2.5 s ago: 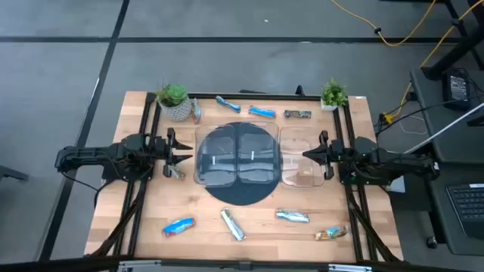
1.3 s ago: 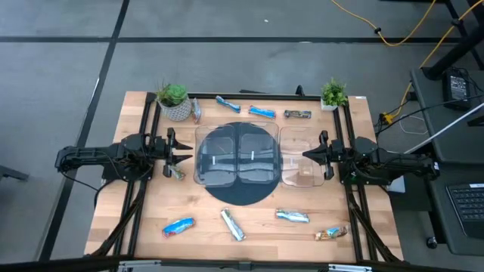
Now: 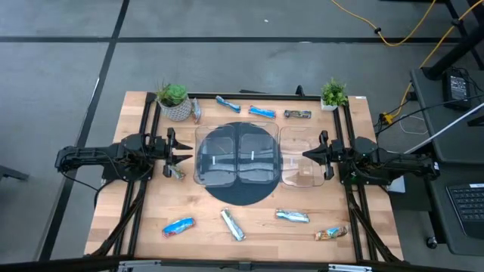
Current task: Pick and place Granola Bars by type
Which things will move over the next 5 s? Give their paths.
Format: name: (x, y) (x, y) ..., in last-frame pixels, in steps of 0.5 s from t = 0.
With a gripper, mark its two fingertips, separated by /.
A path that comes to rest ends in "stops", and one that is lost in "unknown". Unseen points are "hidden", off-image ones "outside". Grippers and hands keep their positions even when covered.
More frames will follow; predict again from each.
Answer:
robot's left gripper: (193, 150)/(193, 156) (193, 149)/(193, 155) (193, 146)/(193, 151) (179, 131)/(180, 136) (179, 131)/(180, 136) (168, 148)/(171, 152) (165, 157)/(168, 161) (170, 160)/(178, 167) (169, 164)/(179, 170) (170, 168)/(181, 173) (173, 171)/(181, 175)

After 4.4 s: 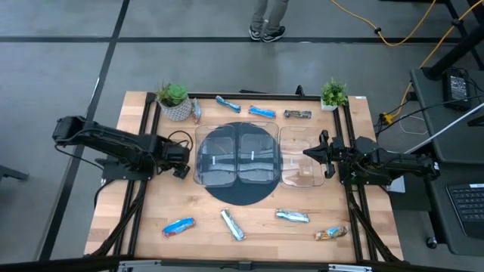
brown wrapped granola bar: hidden hidden hidden hidden (182, 153) (198, 140) (212, 139) (216, 146) (215, 152) (213, 155) (214, 157)
robot's left gripper: (169, 167)/(180, 173) (172, 170)/(182, 175) (177, 173)/(179, 174) (176, 163)/(177, 164) (180, 149)/(181, 150) (203, 131)/(203, 132) (215, 135)/(215, 136) (222, 148)/(222, 149) (220, 155)/(220, 157) stops

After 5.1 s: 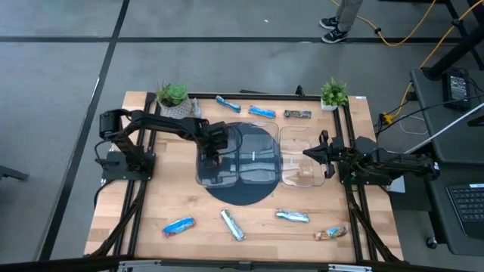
robot's left gripper: (217, 159)/(217, 160) (216, 160)/(217, 162) (221, 157)/(222, 163) (221, 155)/(222, 160) (227, 150)/(227, 155) (207, 169)/(207, 175) (203, 184)/(205, 190) (189, 202)/(191, 207) (175, 209)/(178, 217) (175, 213)/(177, 227) (178, 216)/(179, 230)

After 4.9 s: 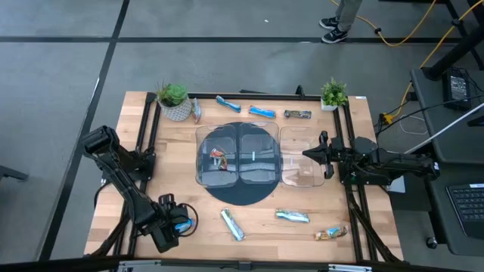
blue wrapped granola bar: (178, 227) (178, 227) (178, 226) (177, 226) (178, 223) (180, 217) (192, 196) (206, 171) (220, 147) (225, 135) (221, 139)
robot's left gripper: (178, 215)/(179, 230) (179, 216)/(180, 230) (178, 221)/(179, 228) (178, 226)/(178, 226) (181, 221)/(181, 222) (182, 217)/(182, 218) (202, 190)/(202, 191) (216, 164)/(216, 164) (222, 146)/(222, 146) (224, 135)/(224, 135) (223, 142)/(223, 143)

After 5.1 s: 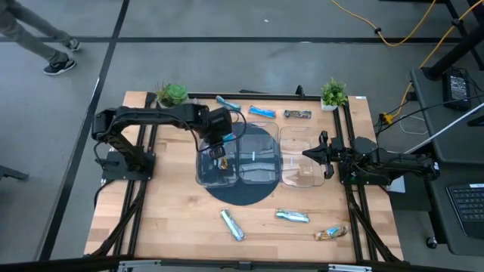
robot's left gripper: (221, 144)/(221, 144) (218, 142)/(218, 142) (217, 141)/(218, 142) (217, 140)/(219, 144) (221, 154)/(222, 158) (231, 165)/(230, 170) (222, 187)/(219, 193) (218, 199)/(215, 204) (233, 202)/(230, 207) (240, 209)/(235, 218) (238, 212)/(234, 224)

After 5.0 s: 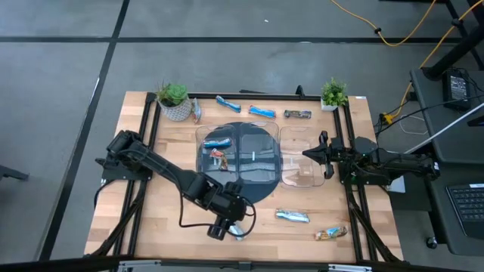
silver and light blue granola bar: (233, 224) (233, 224) (232, 225) (230, 225) (231, 227) (239, 236) (258, 217) (260, 192) (259, 155) (260, 135) (268, 133)
robot's left gripper: (238, 212)/(234, 224) (236, 215)/(232, 229) (234, 220)/(229, 233) (234, 221)/(229, 233) (230, 228)/(229, 231) (235, 237)/(235, 237) (257, 218)/(257, 218) (258, 187)/(258, 188) (255, 149)/(255, 149) (258, 132)/(258, 132) (268, 135)/(268, 135)

